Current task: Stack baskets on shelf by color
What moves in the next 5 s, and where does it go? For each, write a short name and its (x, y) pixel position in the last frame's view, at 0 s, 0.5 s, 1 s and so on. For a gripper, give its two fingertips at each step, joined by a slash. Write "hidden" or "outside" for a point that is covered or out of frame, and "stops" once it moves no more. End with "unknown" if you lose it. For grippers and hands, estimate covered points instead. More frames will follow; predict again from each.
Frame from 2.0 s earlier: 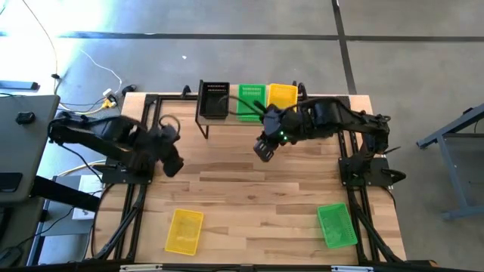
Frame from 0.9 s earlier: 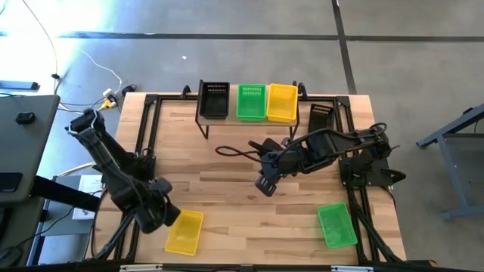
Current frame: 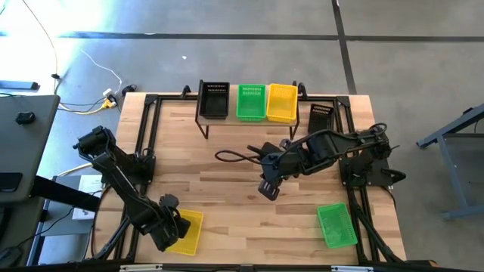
yellow plastic basket: (185, 232) (192, 234) (209, 223) (226, 211) (240, 199) (247, 191) (251, 187) (253, 185) (256, 186) (261, 178) (264, 145)
robot's left gripper: (169, 220)/(176, 223) (182, 222)/(183, 223) (199, 216)/(199, 216) (215, 203)/(216, 203) (229, 189)/(229, 189) (235, 184)/(236, 184) (241, 178)/(241, 178) (240, 178)/(242, 179) (240, 173)/(243, 177) (236, 159)/(239, 164) (229, 137)/(232, 142)
robot's right gripper: (262, 176)/(265, 170) (259, 195)/(260, 187) (255, 216)/(254, 208) (248, 225)/(246, 218) (245, 227)/(243, 218) (246, 222)/(245, 212) (252, 212)/(253, 203) (253, 209)/(253, 209) (257, 210)/(257, 210) (265, 202)/(265, 202) (265, 169)/(265, 169)

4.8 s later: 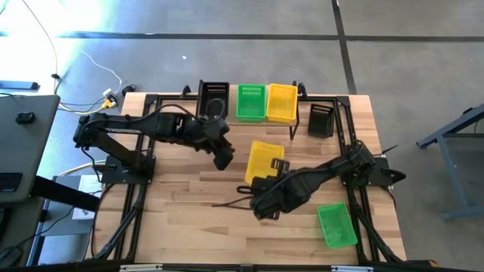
yellow plastic basket: (264, 164) (268, 117) (284, 79) (290, 70) (296, 75) (291, 84) (286, 92) (285, 94) (284, 100) stops
robot's left gripper: (232, 145)/(235, 150) (227, 128)/(230, 133) (224, 116)/(228, 120) (222, 109)/(225, 113) (221, 107)/(225, 111) (221, 107)/(225, 111) (221, 107)/(225, 111) (221, 107)/(225, 111) (221, 107)/(225, 111) (221, 107)/(225, 111) (220, 119)/(223, 124)
robot's right gripper: (266, 186)/(266, 186) (270, 139)/(270, 139) (286, 100)/(286, 100) (287, 91)/(287, 91) (294, 98)/(294, 98) (287, 106)/(287, 106) (286, 110)/(286, 110) (289, 110)/(289, 110) (289, 112)/(289, 110) (293, 113)/(295, 107) (293, 144)/(296, 137)

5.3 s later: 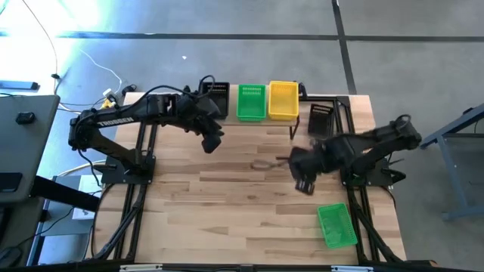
green plastic basket: (337, 225) (337, 225) (337, 225) (337, 225) (336, 225) (339, 224) (318, 227) (290, 202) (267, 156) (264, 104) (261, 75)
robot's left gripper: (221, 128)/(224, 133) (219, 136)/(221, 141) (219, 142)/(221, 147) (219, 142)/(222, 147) (219, 142)/(222, 147) (219, 142)/(222, 147) (217, 137)/(219, 142) (201, 131)/(203, 136) (197, 126)/(200, 132) stops
robot's right gripper: (300, 172)/(302, 165) (318, 212)/(319, 207) (330, 240)/(331, 235) (341, 248)/(341, 242) (344, 248)/(344, 243) (343, 248)/(343, 247) (319, 247)/(319, 247) (288, 222)/(288, 222) (267, 177)/(267, 177) (261, 123)/(261, 123) (264, 93)/(264, 93)

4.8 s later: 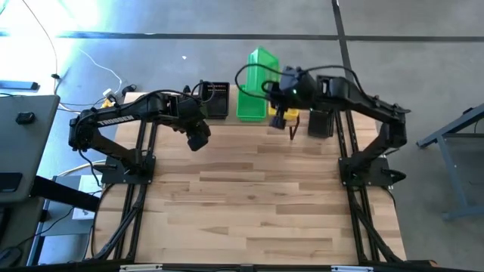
green plastic basket: (262, 73) (258, 77) (254, 89) (253, 97) (252, 99) stops
robot's left gripper: (197, 125)/(200, 131) (198, 125)/(201, 130) (198, 126)/(201, 131) (198, 127)/(202, 132) (198, 127)/(201, 132) (198, 127)/(201, 132) (199, 127)/(201, 133) (200, 127)/(201, 133) (203, 125)/(204, 131) (207, 122)/(209, 128) (207, 121)/(208, 127)
robot's right gripper: (265, 99)/(265, 99) (262, 97)/(262, 97) (259, 110)/(259, 110) (259, 115)/(259, 115) (258, 115)/(258, 115) (252, 115)/(253, 110) (254, 105)/(257, 99) (276, 95)/(281, 90) (304, 91)/(310, 87) (319, 102)/(325, 101) (325, 111)/(331, 111)

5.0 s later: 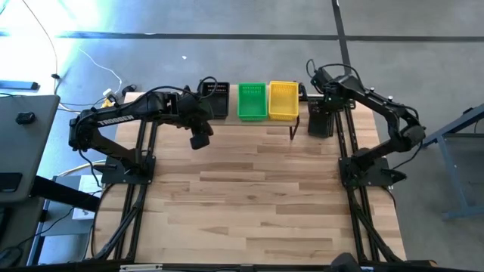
robot's right gripper: (325, 111)/(331, 111) (315, 102)/(321, 101) (320, 120)/(325, 117) (318, 116)/(323, 114) (315, 99)/(320, 99) (316, 103)/(321, 100) (317, 105)/(320, 101) (318, 110)/(321, 106) (319, 111)/(322, 108) (319, 110)/(321, 109) (325, 108)/(325, 108)

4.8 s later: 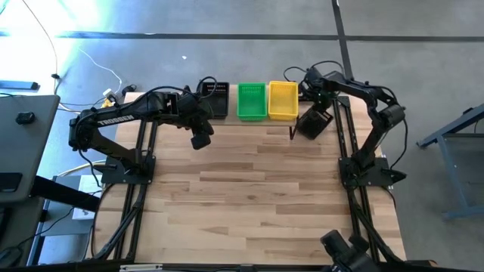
black plastic basket: (315, 122) (318, 112) (318, 100) (320, 78) (314, 53) (295, 62) (267, 94) (249, 136) (246, 153) (246, 165) (247, 172)
robot's left gripper: (207, 121)/(209, 127) (207, 121)/(209, 127) (207, 121)/(209, 127) (207, 121)/(209, 127) (207, 121)/(208, 127) (208, 126)/(209, 132) (211, 148)/(210, 155) (208, 170)/(206, 177) (200, 188)/(198, 195) (197, 195)/(195, 202) (204, 201)/(200, 211)
robot's right gripper: (321, 110)/(321, 110) (329, 101)/(329, 101) (330, 90)/(330, 90) (335, 74)/(335, 74) (340, 45)/(340, 45) (315, 48)/(315, 48) (288, 85)/(288, 85) (265, 123)/(265, 123) (260, 144)/(260, 144) (260, 148)/(260, 148) (259, 159)/(259, 159)

